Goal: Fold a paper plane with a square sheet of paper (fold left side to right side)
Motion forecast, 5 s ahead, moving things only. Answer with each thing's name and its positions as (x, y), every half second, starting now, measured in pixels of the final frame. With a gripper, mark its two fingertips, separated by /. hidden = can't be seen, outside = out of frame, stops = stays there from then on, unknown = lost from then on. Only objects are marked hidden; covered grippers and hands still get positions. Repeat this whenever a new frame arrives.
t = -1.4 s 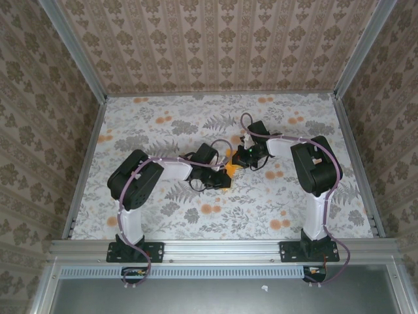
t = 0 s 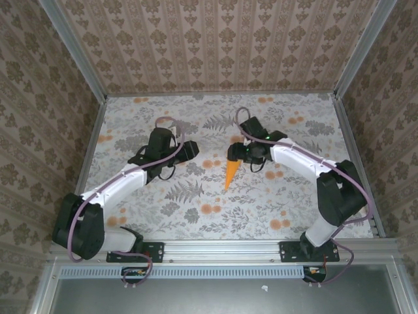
orange paper plane: (233, 164) (232, 164) (230, 164) (233, 166) (236, 167) (236, 168) (236, 168) (235, 164) (238, 147) (241, 142) (243, 144)
robot's left gripper: (186, 151)/(196, 148) (182, 154)/(193, 151) (182, 154)/(193, 150) (181, 155)/(193, 151) (180, 156)/(193, 153) (180, 157)/(193, 153) (180, 157)/(192, 153) (179, 157)/(192, 153) (172, 150)/(192, 148) (172, 151)/(192, 150) (170, 152)/(190, 151)
robot's right gripper: (232, 157)/(247, 159) (231, 170)/(239, 170) (229, 160)/(229, 160) (242, 170)/(251, 171) (234, 175)/(244, 174) (235, 180)/(243, 179) (233, 179)/(239, 178) (234, 177)/(235, 177) (239, 152)/(239, 152) (240, 152)/(242, 152) (239, 154)/(245, 154)

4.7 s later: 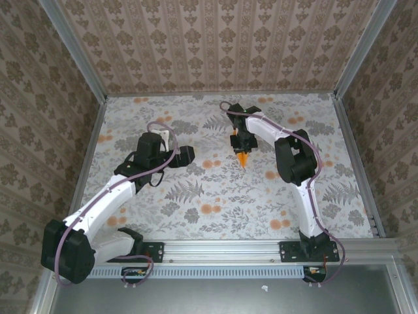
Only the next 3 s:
robot's left gripper: (170, 153)/(191, 151) (167, 151)/(187, 149) (161, 151)/(181, 147) (128, 146)/(151, 140) (122, 156)/(144, 153) (129, 148)/(151, 149) (128, 147)/(150, 148)
robot's right gripper: (240, 153)/(243, 153) (239, 155)/(246, 154) (239, 145)/(252, 143) (272, 144)/(297, 146) (279, 148)/(302, 149) stops

